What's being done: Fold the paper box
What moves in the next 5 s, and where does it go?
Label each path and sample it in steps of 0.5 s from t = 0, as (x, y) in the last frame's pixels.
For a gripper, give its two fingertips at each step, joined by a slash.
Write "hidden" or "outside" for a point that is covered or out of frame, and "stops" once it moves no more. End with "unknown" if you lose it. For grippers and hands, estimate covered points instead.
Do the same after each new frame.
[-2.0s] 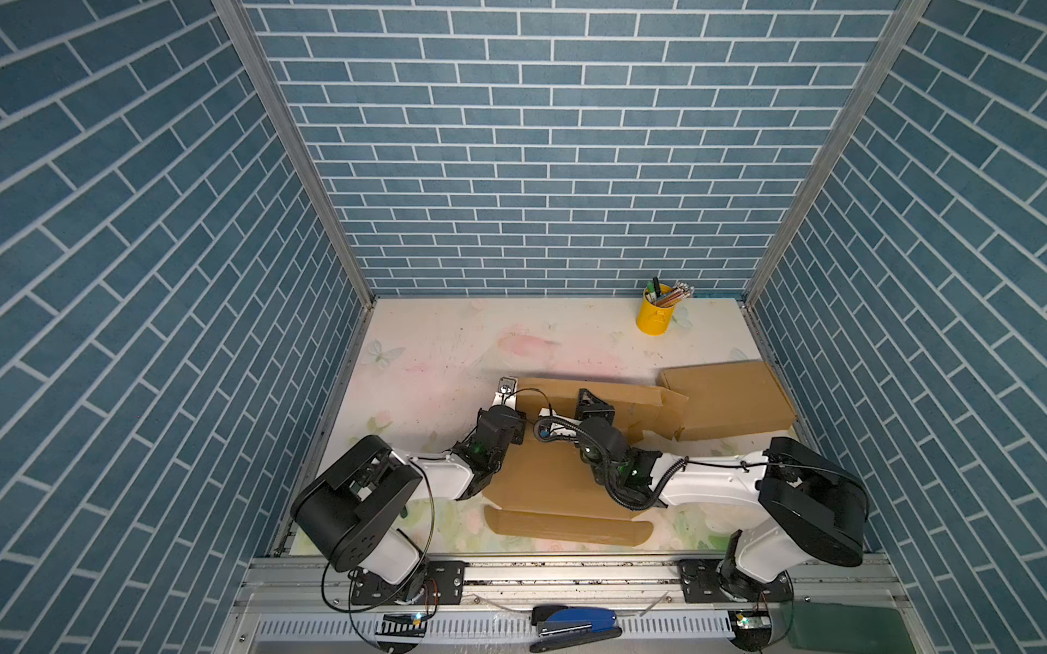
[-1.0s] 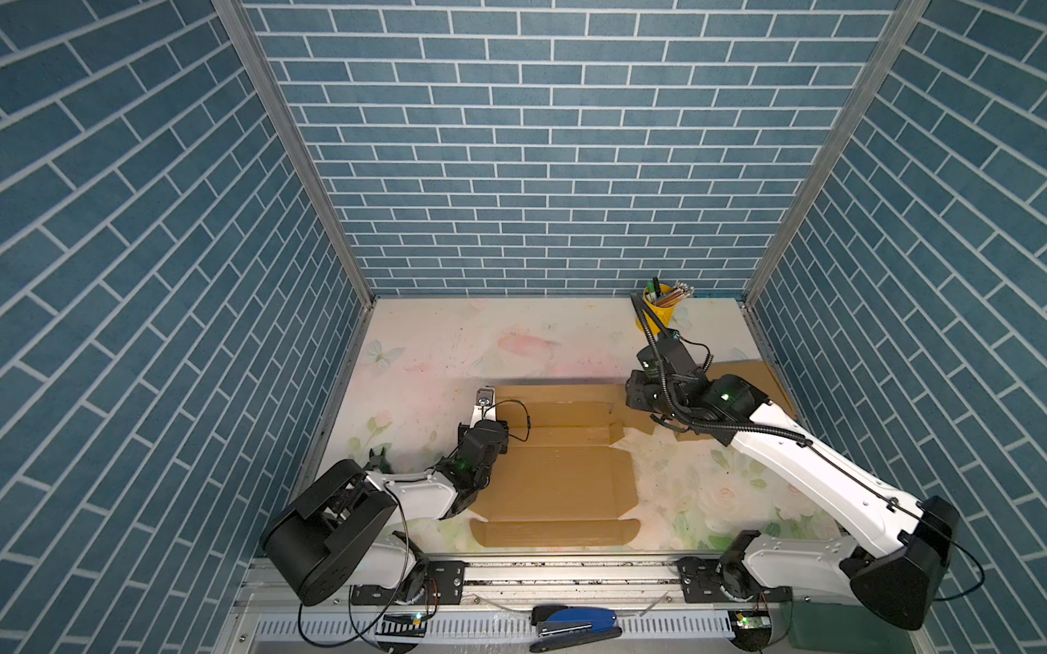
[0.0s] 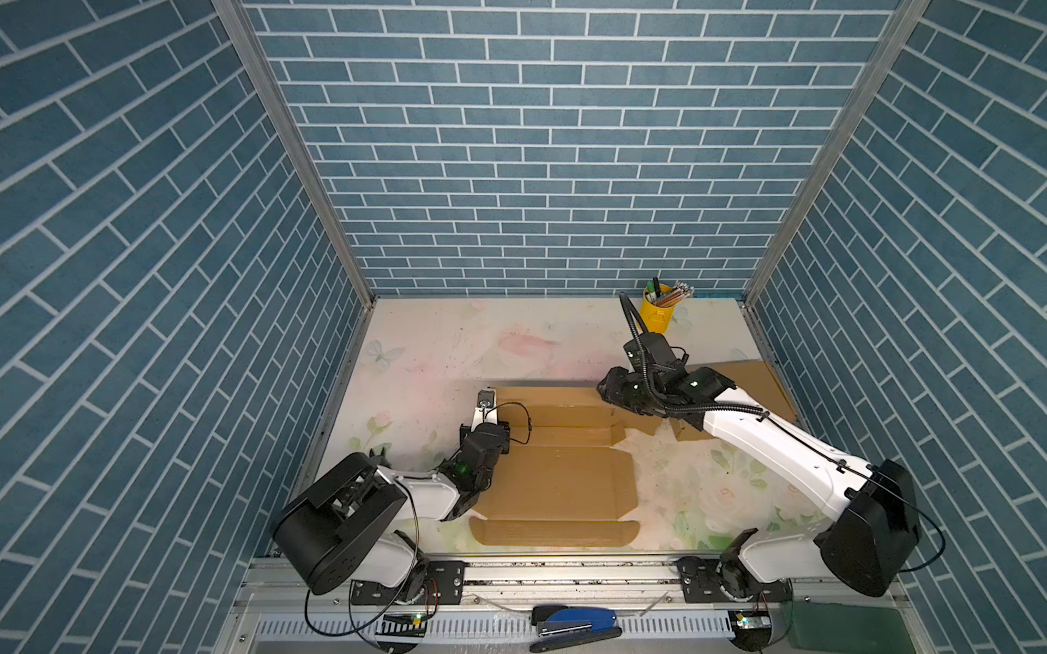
robot's right gripper: (600, 386)/(617, 394) (610, 396)/(634, 404) (602, 391)/(615, 397) (652, 383)/(673, 384) (644, 434)/(645, 434) (618, 425)/(619, 425) (615, 417)/(616, 417) (660, 397)/(680, 397) (655, 396)/(674, 391) (647, 409)/(656, 404) (650, 398)/(651, 398)

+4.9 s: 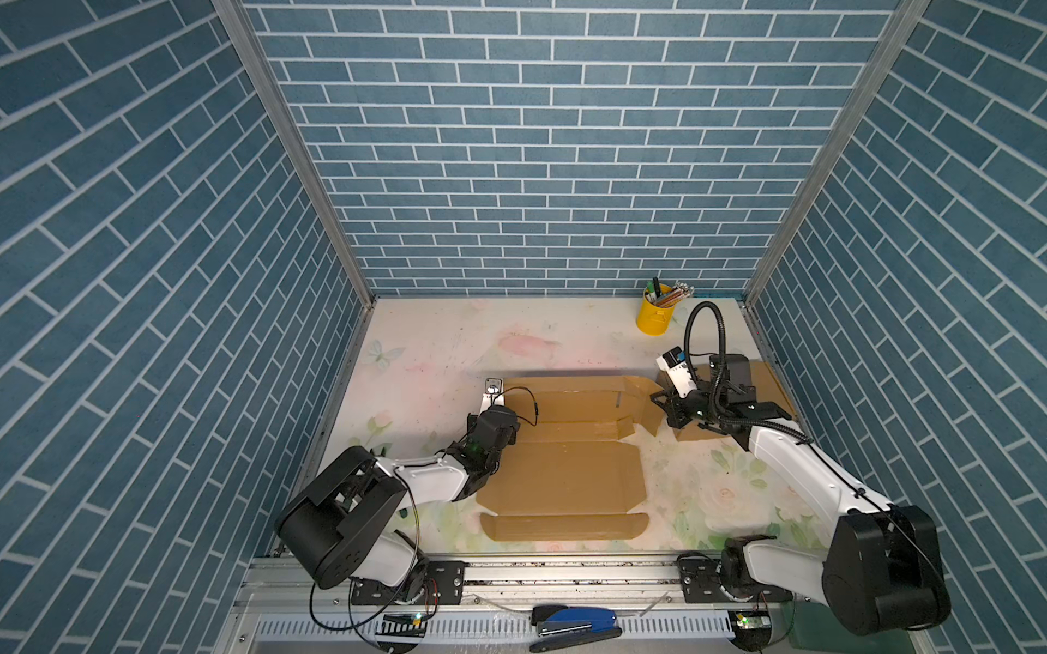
robot's right gripper: (651, 397)/(652, 397) (639, 402)/(640, 402) (624, 403)/(624, 403) (633, 398)/(645, 395) (655, 374)/(668, 372) (615, 411)/(632, 400) (605, 400)/(622, 391) (615, 387)/(616, 387) (611, 389)/(627, 386) (619, 377)/(620, 376) (613, 385)/(635, 381)

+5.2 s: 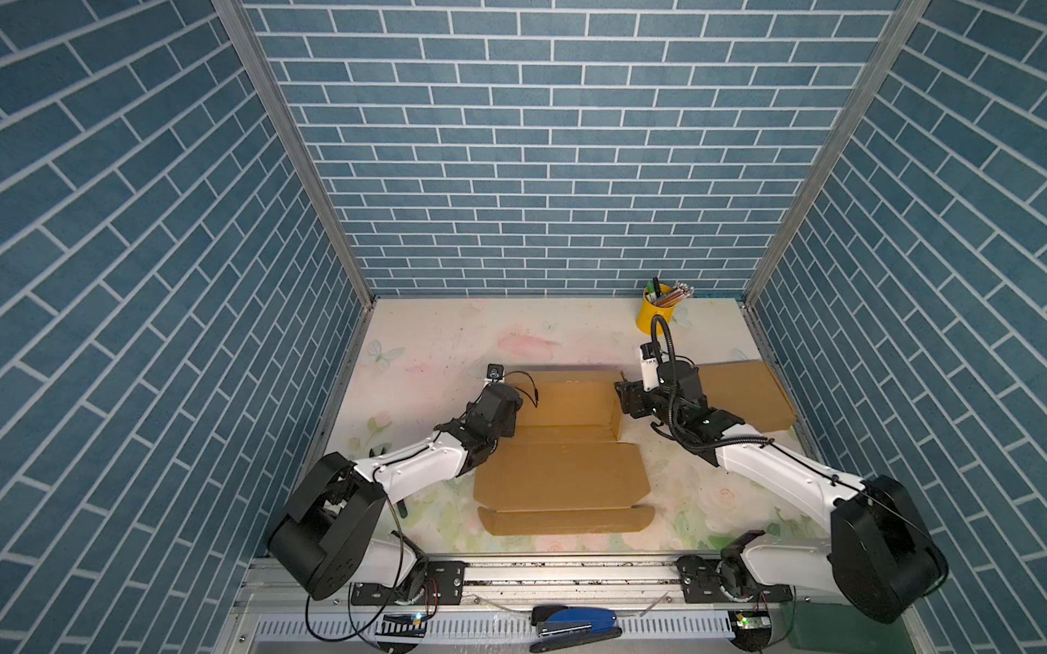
brown cardboard box being folded: (563, 453) (538, 457) (540, 448) (543, 438) (540, 432) (544, 390) (540, 368) (538, 363) (538, 363) (541, 362) (547, 360)
robot's left gripper: (496, 404)/(497, 405) (487, 407)/(488, 407) (490, 413)/(494, 416) (494, 391)/(510, 401) (474, 346)/(497, 356) (428, 330)/(471, 338) (420, 344)/(453, 341) (419, 376)/(447, 369) (426, 399)/(452, 390) (412, 402)/(434, 393) (418, 388)/(441, 383)
robot's right gripper: (616, 385)/(642, 380) (624, 379)/(649, 371) (611, 391)/(631, 384) (577, 393)/(595, 386) (568, 408)/(578, 403) (586, 389)/(588, 389) (572, 411)/(582, 417) (613, 386)/(631, 389) (603, 371)/(622, 369) (603, 372)/(610, 372) (614, 381)/(630, 381)

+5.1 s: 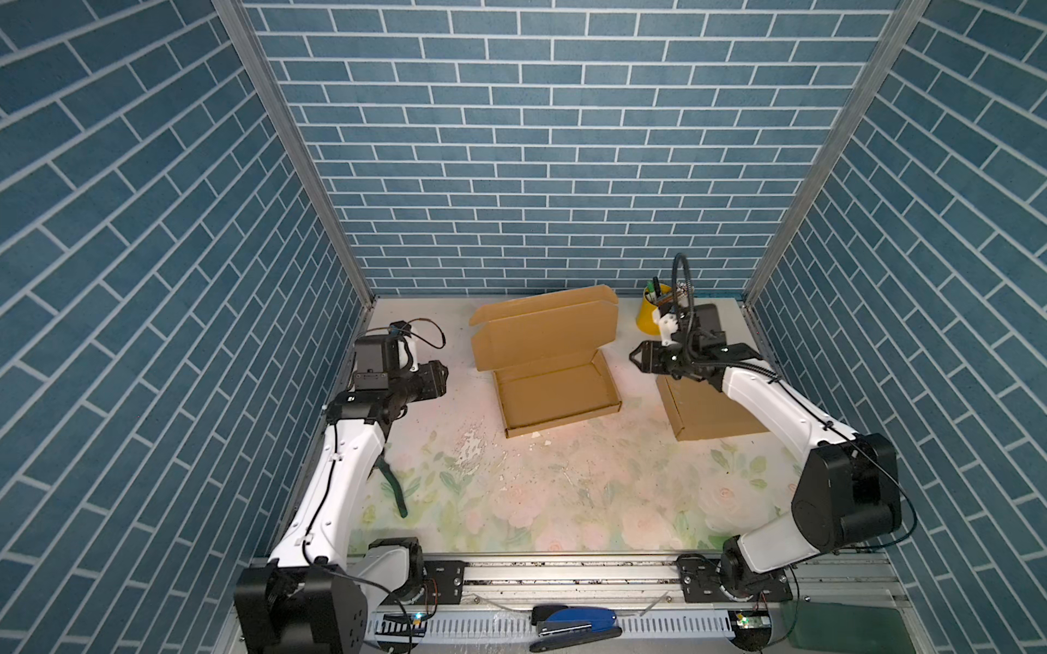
robot's left gripper: (421, 375)/(447, 371) (453, 356)/(476, 361) (466, 356)/(484, 362) (472, 351)/(487, 356) (479, 341)/(484, 343) (475, 346)/(480, 347) (474, 348)/(477, 349) (473, 348)/(474, 348) (477, 337)/(478, 337) (487, 327)/(490, 327) (489, 336)/(491, 336)
robot's right gripper: (630, 357)/(647, 359) (622, 319)/(639, 312) (609, 317)/(623, 309) (606, 319)/(613, 313) (605, 318)/(608, 316) (604, 319)/(606, 317) (600, 316)/(609, 309) (592, 319)/(593, 318) (598, 322)/(598, 322) (605, 326)/(605, 326) (604, 339)/(604, 339)

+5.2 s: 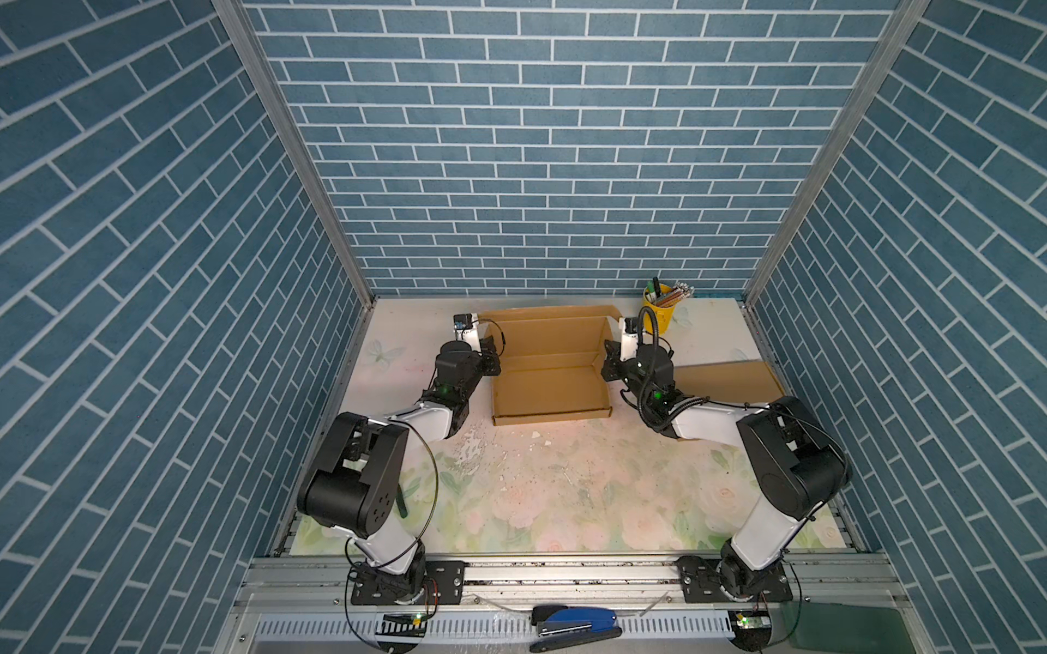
brown cardboard box being folded: (553, 363) (554, 367) (555, 372) (556, 376) (556, 381) (556, 384) stops
robot's left gripper: (491, 338)/(493, 338) (493, 344)/(494, 344) (494, 352)/(495, 351) (495, 357)/(496, 357) (495, 361)/(496, 361) (495, 364)/(497, 364) (496, 379)/(497, 379) (495, 388)/(497, 388) stops
robot's right gripper: (605, 342)/(605, 342) (605, 346)/(606, 346) (606, 349)/(606, 349) (606, 352)/(607, 352) (607, 358)/(608, 358) (609, 362)/(610, 362) (608, 369)/(608, 369) (611, 380)/(621, 377) (626, 379)/(643, 370) (576, 373)/(590, 357) (553, 383)/(560, 372)

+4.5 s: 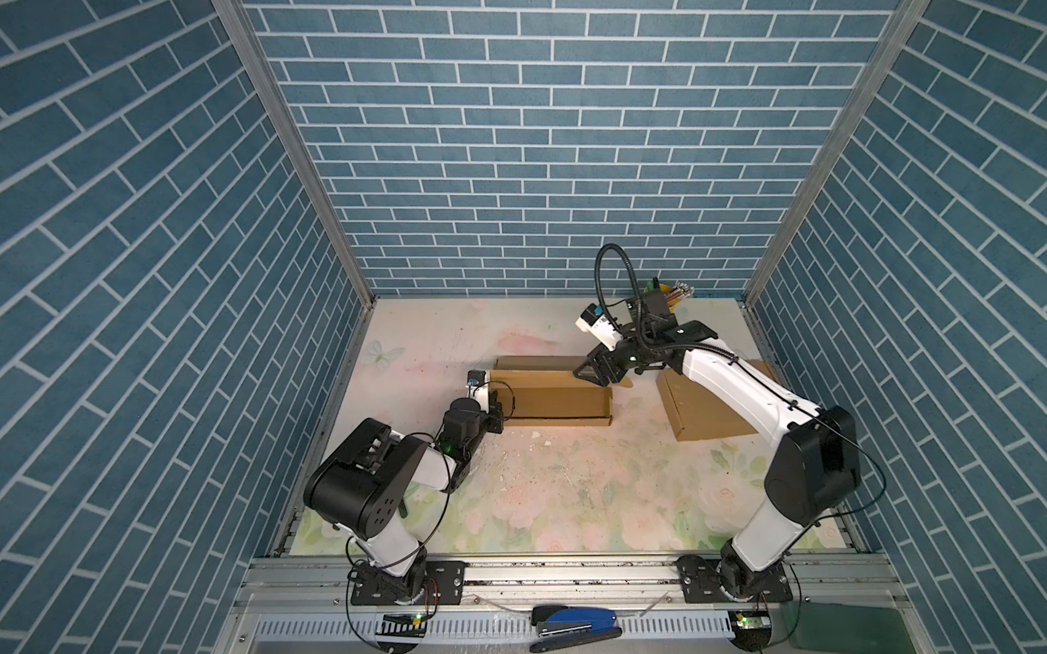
robot's left gripper: (494, 394)/(496, 394) (494, 394)/(496, 394) (489, 398)/(495, 399) (468, 389)/(478, 389) (435, 378)/(450, 377) (450, 340)/(470, 340) (495, 354)/(511, 354) (503, 379)/(515, 379) (501, 378)/(515, 377) (488, 364)/(508, 362) (496, 372)/(513, 369)
robot's right gripper: (576, 373)/(590, 357) (553, 383)/(560, 372) (553, 386)/(556, 381) (553, 386)/(556, 382) (551, 388)/(554, 384) (552, 400)/(554, 397) (556, 416)/(558, 412) (554, 423)/(558, 414) (557, 416)/(564, 406) (605, 374)/(617, 373) (622, 379)/(638, 385)

